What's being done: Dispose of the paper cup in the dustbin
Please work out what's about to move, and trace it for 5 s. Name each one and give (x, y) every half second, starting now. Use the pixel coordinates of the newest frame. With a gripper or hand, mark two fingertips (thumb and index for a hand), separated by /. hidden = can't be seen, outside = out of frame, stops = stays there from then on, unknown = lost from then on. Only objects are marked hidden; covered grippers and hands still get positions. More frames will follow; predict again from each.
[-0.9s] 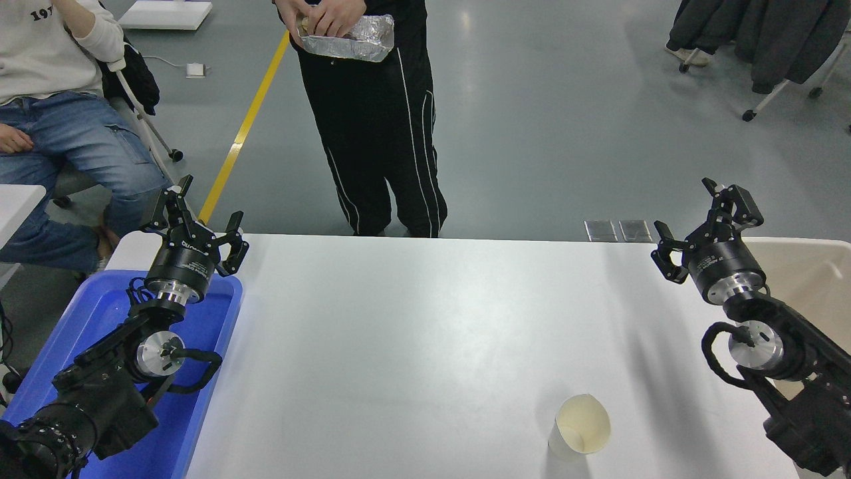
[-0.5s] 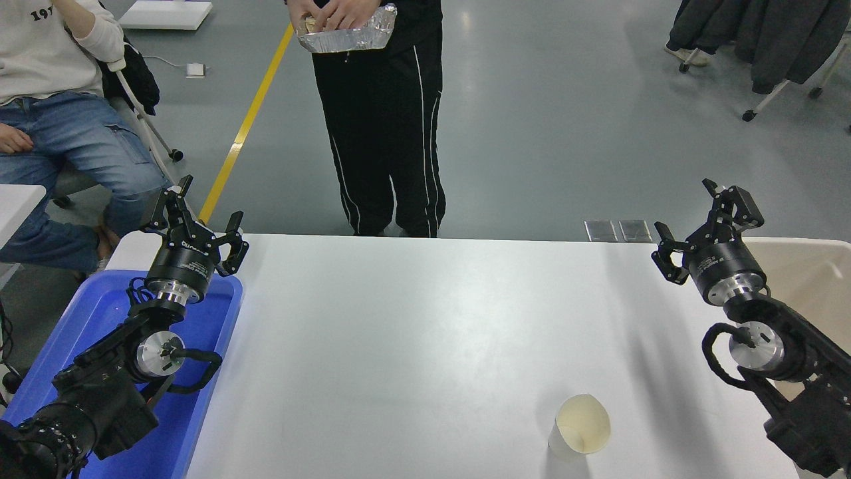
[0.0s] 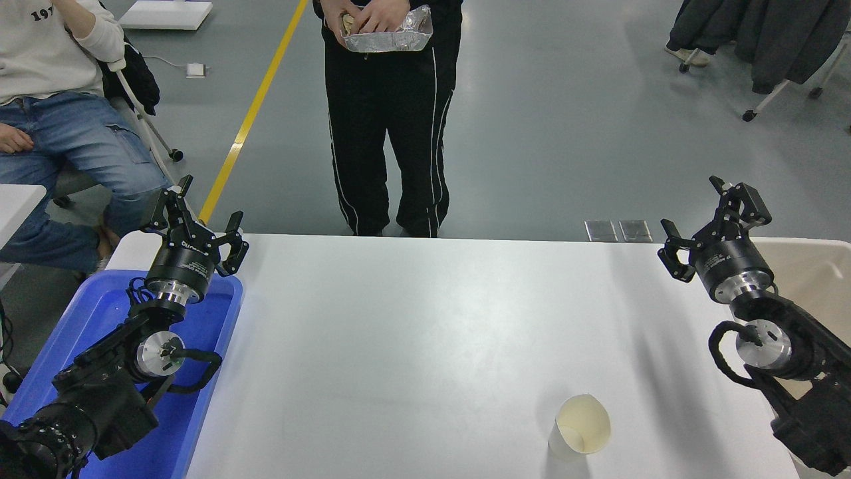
aluminium foil tray: (386, 31) (349, 36) (314, 39) (318, 43) (325, 46) (326, 51) (324, 55) (322, 54) (321, 49) stops
left hand of standing person: (359, 16)/(343, 43) (321, 19)/(305, 44) (287, 23)/(270, 48) (291, 25)/(274, 47) (298, 26)/(279, 50) (298, 32)/(280, 57) (297, 35)/(278, 61) (295, 35)/(276, 59) (293, 31)/(275, 54) stops
right hand of standing person: (354, 27)/(363, 33) (315, 32)/(325, 38) (282, 37)/(293, 42) (285, 40)/(295, 47) (290, 39)/(298, 48) (293, 45)/(303, 53) (293, 49)/(304, 58) (292, 49)/(303, 58) (288, 46)/(299, 53) stops
robot's right gripper: (714, 175)/(668, 214) (739, 185)/(693, 224) (742, 176)/(695, 215) (773, 135)/(722, 178) (718, 99)/(712, 152) (608, 198)/(647, 212) (566, 352)/(604, 336) (566, 405)/(604, 387) (569, 418)/(605, 401) (580, 412)/(580, 412) (581, 414)/(581, 414)

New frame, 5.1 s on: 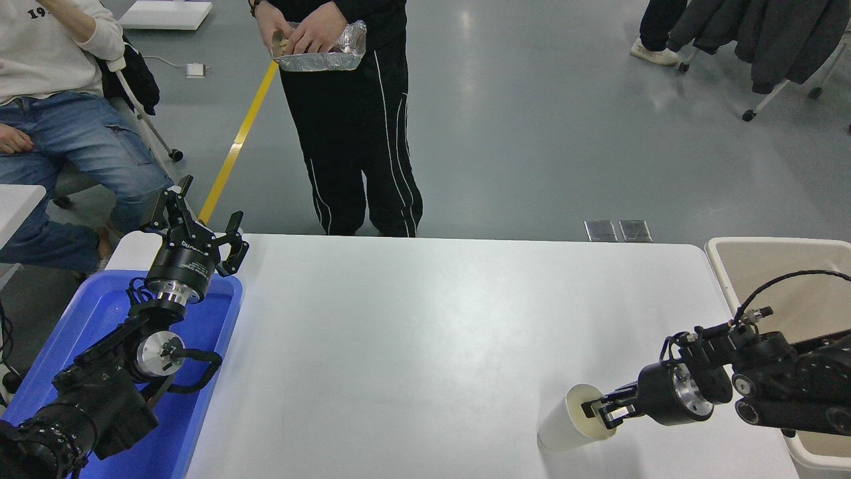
white paper cup: (577, 419) (541, 331) (549, 217) (607, 127) (729, 98) (830, 152) hidden (839, 331) (824, 341) hidden hidden
aluminium foil tray: (318, 47) (319, 48) (319, 48) (319, 48) (318, 47) (321, 48) (321, 49) (320, 50) (319, 51) (313, 51) (302, 52)
left hand of standing person: (291, 32)/(273, 52) (291, 31)/(273, 52) (292, 31)/(273, 52) (292, 31)/(273, 52) (291, 31)/(272, 52) (295, 33)/(276, 53) (294, 35)/(275, 54) (293, 36)/(274, 55) (291, 37)/(273, 56) (285, 36)/(267, 55) (274, 38)/(256, 58)
right hand of standing person: (285, 47)/(295, 53) (285, 47)/(294, 54) (285, 47)/(295, 55) (286, 47)/(295, 55) (285, 47)/(295, 55) (289, 48)/(299, 56) (289, 49)/(298, 58) (287, 51)/(296, 59) (286, 50)/(296, 60) (279, 50)/(290, 59) (269, 53)/(278, 61)
robot's right gripper: (581, 413)/(581, 413) (552, 359)/(552, 359) (550, 227)/(550, 227) (595, 135)/(595, 135) (744, 94)/(744, 94) outside outside outside (828, 331)/outside (810, 292)/(844, 340) (808, 164)/(815, 216)

